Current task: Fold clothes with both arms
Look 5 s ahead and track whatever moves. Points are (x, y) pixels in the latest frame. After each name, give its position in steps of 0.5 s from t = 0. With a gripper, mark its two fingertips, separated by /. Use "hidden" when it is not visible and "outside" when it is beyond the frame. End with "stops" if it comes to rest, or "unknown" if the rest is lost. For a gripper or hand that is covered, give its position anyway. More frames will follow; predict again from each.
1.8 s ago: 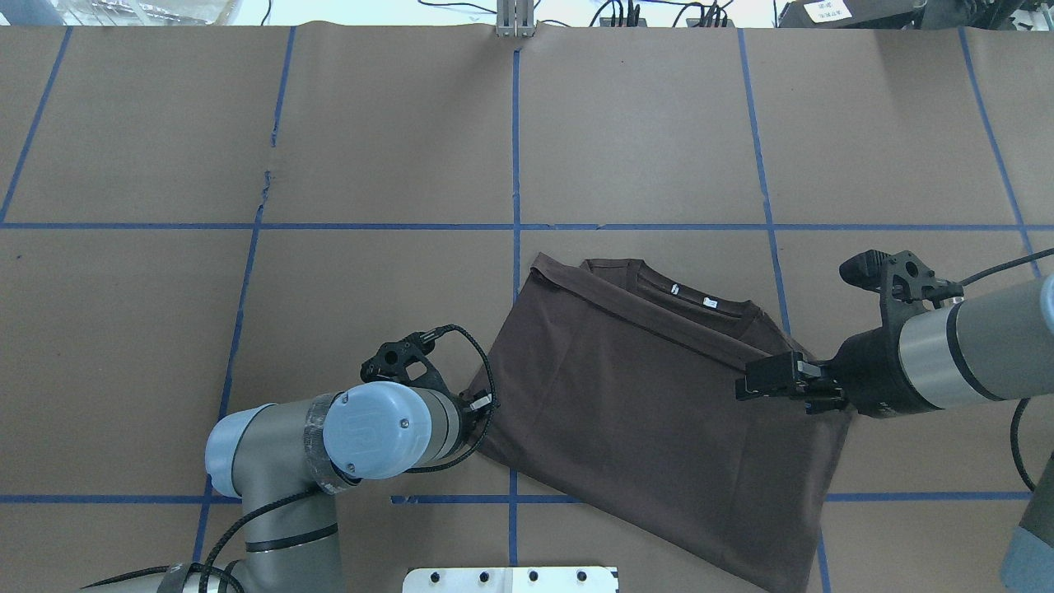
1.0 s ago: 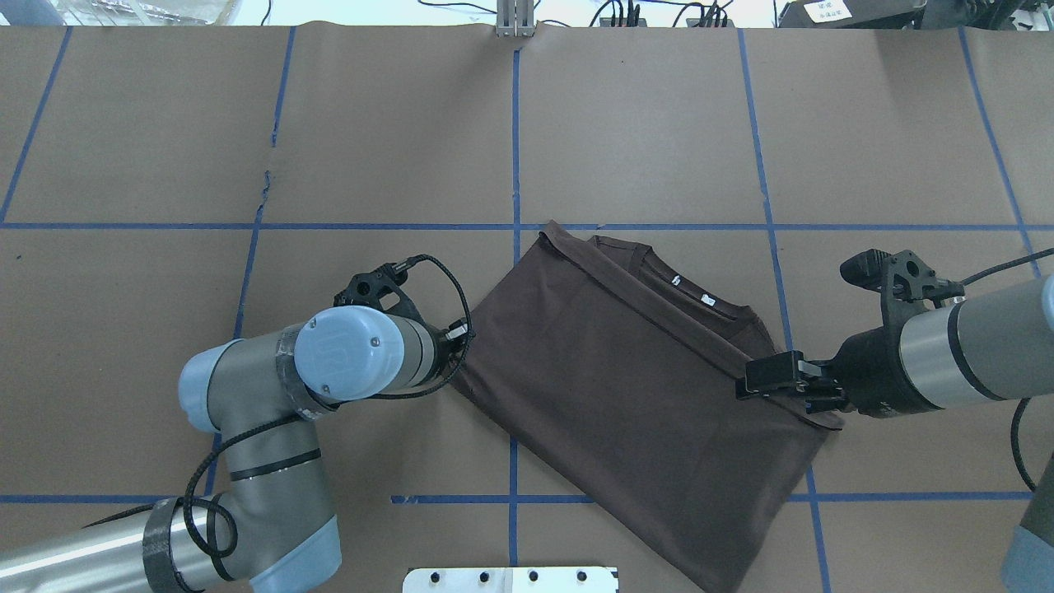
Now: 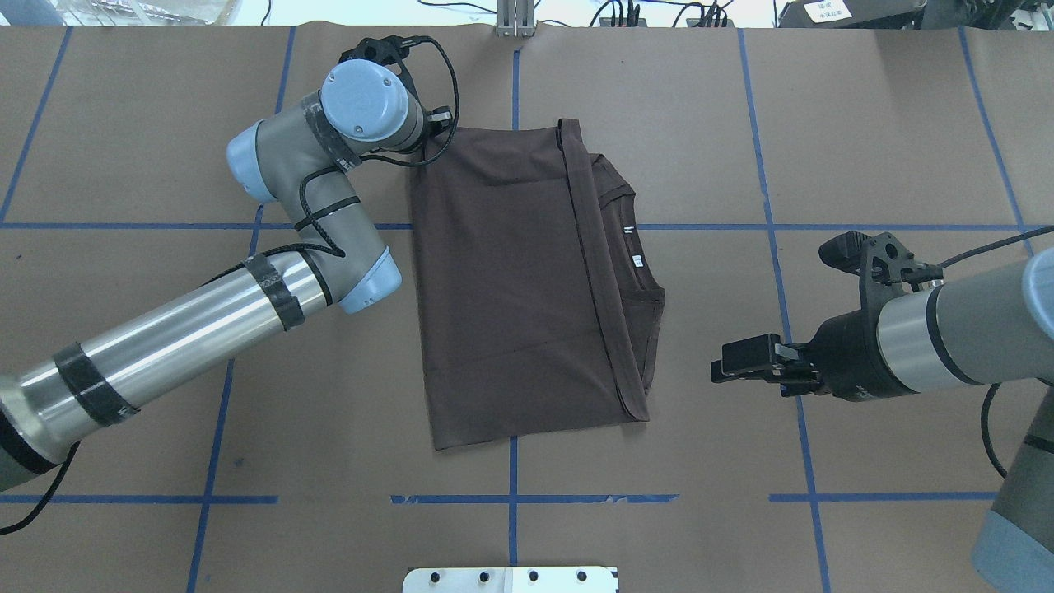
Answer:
robot's left gripper: (421, 139)/(422, 139) (428, 125)/(450, 118) (408, 120)/(461, 108) (373, 141)/(431, 132) (357, 168)/(420, 160) (352, 178)/(414, 170) (351, 180)/(413, 172) (351, 180)/(414, 172) (354, 182)/(416, 173) stops
robot's right gripper: (715, 374)/(778, 387) (704, 364)/(767, 377) (693, 347)/(756, 361) (637, 321)/(701, 332) (586, 350)/(649, 349) (585, 376)/(647, 368) (594, 381)/(655, 371) (603, 380)/(663, 369) (609, 375)/(670, 365) (627, 363)/(688, 352) (689, 347)/(753, 334)

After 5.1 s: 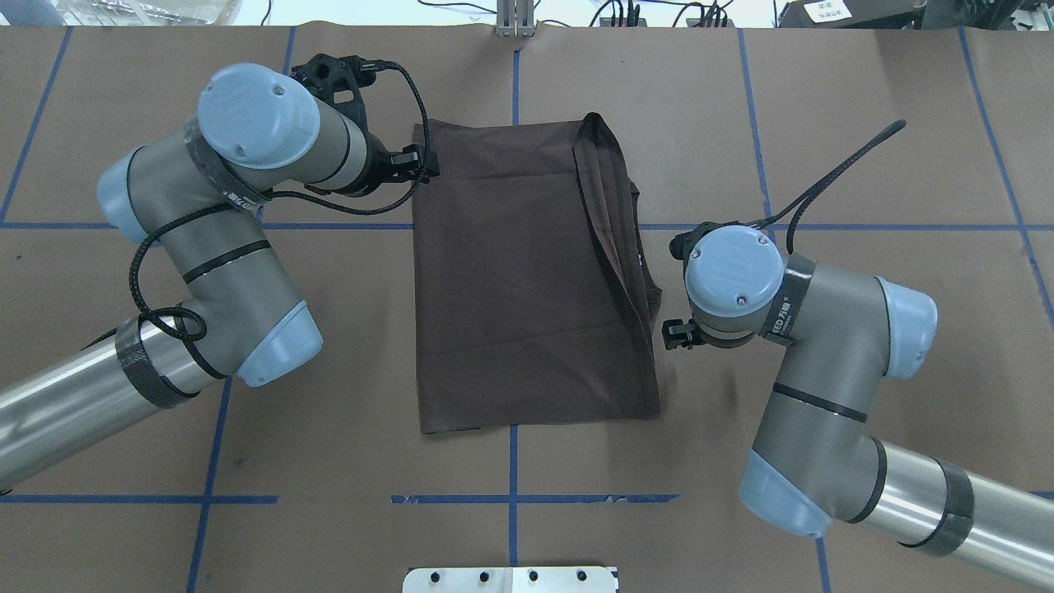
robot's left gripper: (362, 185)/(424, 176) (367, 188)/(430, 178) (370, 183)/(434, 173) (376, 169)/(443, 158) (370, 168)/(440, 158) (366, 173)/(435, 162) (368, 175)/(437, 164) (367, 217)/(435, 200) (389, 365)/(450, 332) (399, 442)/(456, 408) (414, 440)/(468, 408)
robot's right gripper: (688, 341)/(752, 328) (642, 297)/(707, 285) (610, 279)/(671, 267) (606, 272)/(663, 257) (599, 268)/(654, 253) (613, 254)/(668, 239) (679, 219)/(735, 203) (671, 188)/(730, 176) (657, 223)/(720, 216) (650, 254)/(716, 252) (646, 260)/(713, 259)

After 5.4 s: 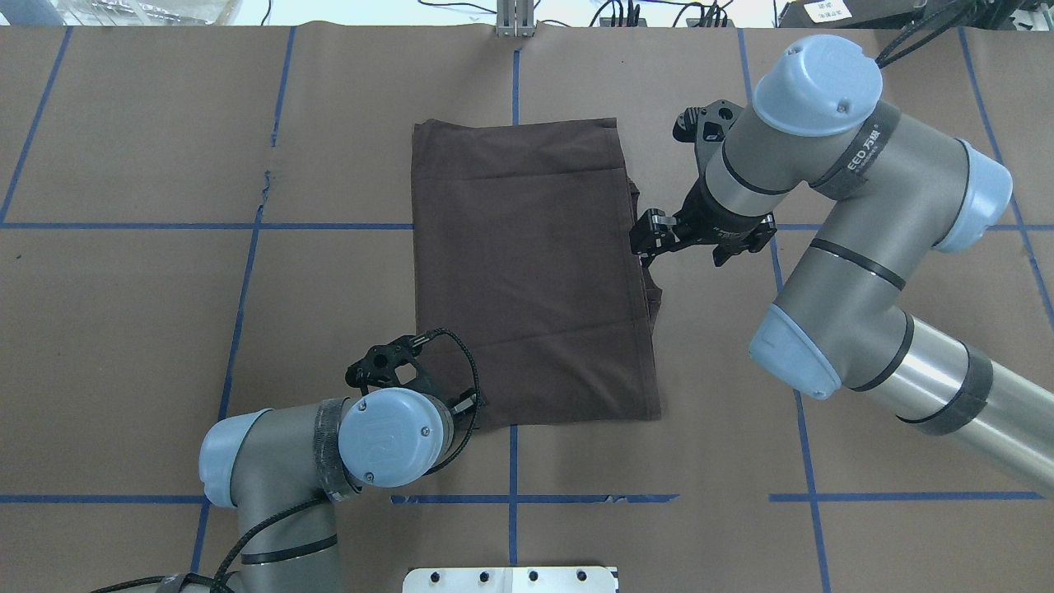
robot's left gripper: (414, 438)/(465, 408) (412, 434)/(461, 405) (412, 431)/(455, 405) (414, 431)/(452, 408) (428, 427)/(442, 419) (439, 423)/(440, 421) (441, 418)/(443, 417) stops
robot's right gripper: (645, 262)/(712, 261) (645, 262)/(711, 261) (645, 262)/(711, 261) (645, 262)/(711, 261) (645, 262)/(711, 261) (645, 262)/(712, 263) (621, 290)/(688, 310) (594, 339)/(652, 373) (594, 367)/(648, 405) (602, 373)/(654, 409) (611, 377)/(663, 413)

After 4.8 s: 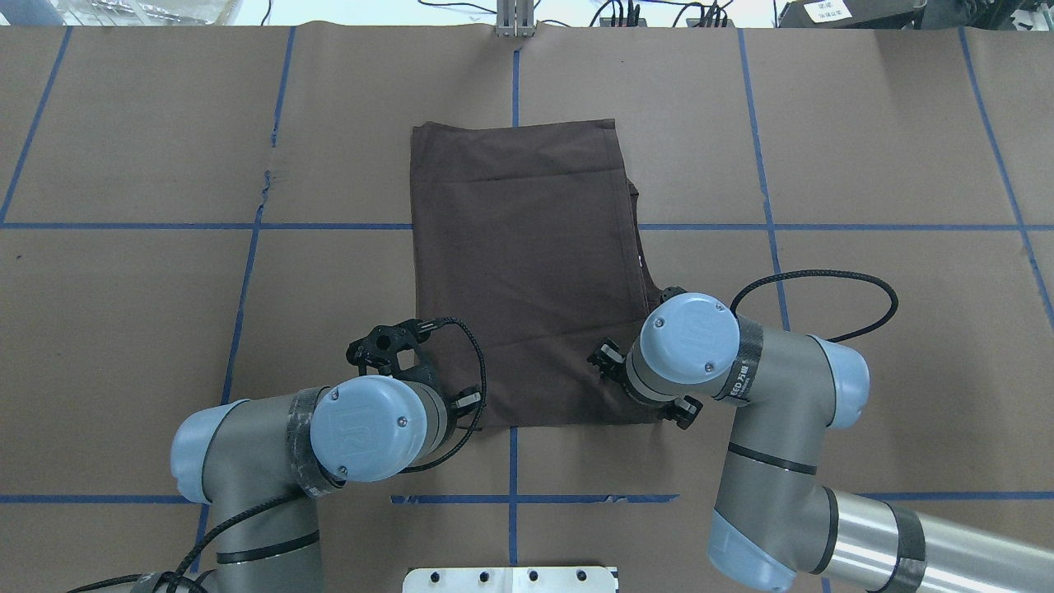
dark brown T-shirt: (530, 278) (530, 278) (530, 278) (530, 279) (530, 279) (530, 280) (529, 281) (527, 282) (524, 288) (514, 322) (511, 314)
robot's left gripper: (445, 413)/(447, 412) (444, 412)/(446, 411) (444, 411)/(446, 410) (443, 411)/(445, 410) (442, 409)/(444, 408) (443, 409)/(445, 408) (443, 409)/(445, 409) (442, 409)/(444, 408) (433, 424)/(435, 424) (435, 476)/(437, 475) (432, 436)/(434, 435)
robot's right gripper: (608, 375)/(660, 411) (613, 381)/(665, 417) (613, 386)/(665, 421) (615, 389)/(662, 421) (613, 390)/(656, 419) (614, 386)/(652, 413) (623, 389)/(633, 396) (619, 387)/(621, 388) (617, 393)/(619, 395) (611, 419)/(614, 421) (604, 361)/(606, 363)

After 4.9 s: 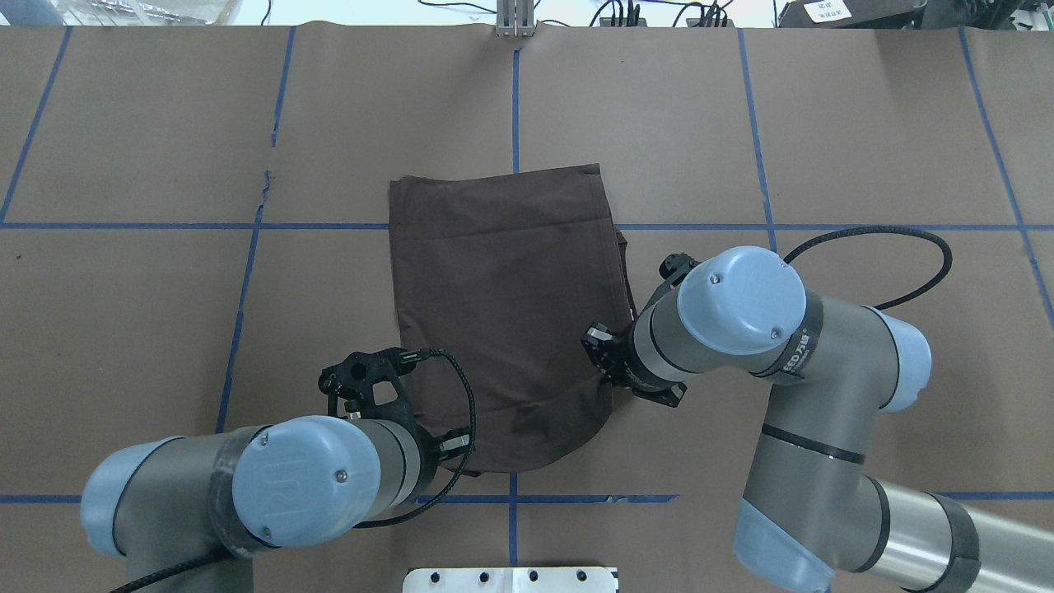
dark brown T-shirt: (511, 320) (516, 283) (516, 270) (516, 258) (515, 245) (524, 217) (529, 206) stops
robot's left gripper: (434, 448)/(436, 447) (415, 373)/(417, 372) (420, 311)/(422, 311) (418, 249)/(420, 248) (418, 213)/(420, 212) (356, 126)/(382, 116) (319, 103)/(375, 87) (233, 100)/(295, 94) outside/(32, 69) outside outside
robot's right gripper: (606, 374)/(608, 376) (580, 296)/(582, 298) (571, 237)/(574, 239) (569, 208)/(570, 210) (567, 182)/(568, 183) (595, 117)/(605, 125) (617, 71)/(660, 102) (749, 46)/(807, 68) (954, 87)/(1024, 87) outside outside

